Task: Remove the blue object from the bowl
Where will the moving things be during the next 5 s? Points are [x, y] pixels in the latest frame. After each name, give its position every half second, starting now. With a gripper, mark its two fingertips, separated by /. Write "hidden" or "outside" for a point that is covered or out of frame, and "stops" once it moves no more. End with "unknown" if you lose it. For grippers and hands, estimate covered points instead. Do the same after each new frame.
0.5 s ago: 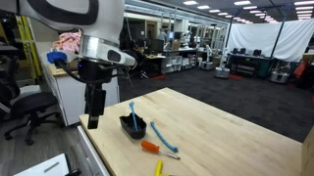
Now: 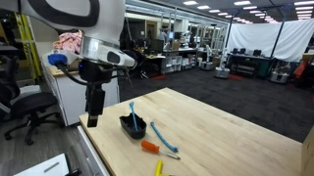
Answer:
blue rope piece: [134, 118] [134, 118] [134, 118] [134, 118] [134, 118] [134, 118] [134, 118] [134, 118] [135, 117] [137, 116] [140, 108]
gripper: [94, 126]/[90, 112] [99, 114]/[105, 100] [111, 103]/[121, 93] [115, 102]/[125, 93] [116, 102]/[126, 93] [121, 106]/[133, 98] [123, 110]/[135, 104] [125, 112]/[137, 107] [129, 112]/[135, 110] [133, 109]/[134, 109] [136, 95]/[137, 95]

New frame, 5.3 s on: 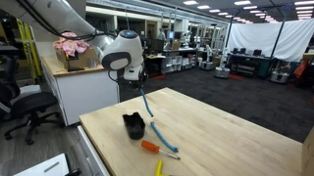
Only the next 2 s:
blue rope piece: [146, 102] [160, 114] [169, 125] [167, 133] [170, 134]
gripper: [140, 90]/[141, 89] [154, 101]/[155, 100] [163, 114]/[164, 113] [158, 121]/[159, 120] [151, 123]/[158, 118]

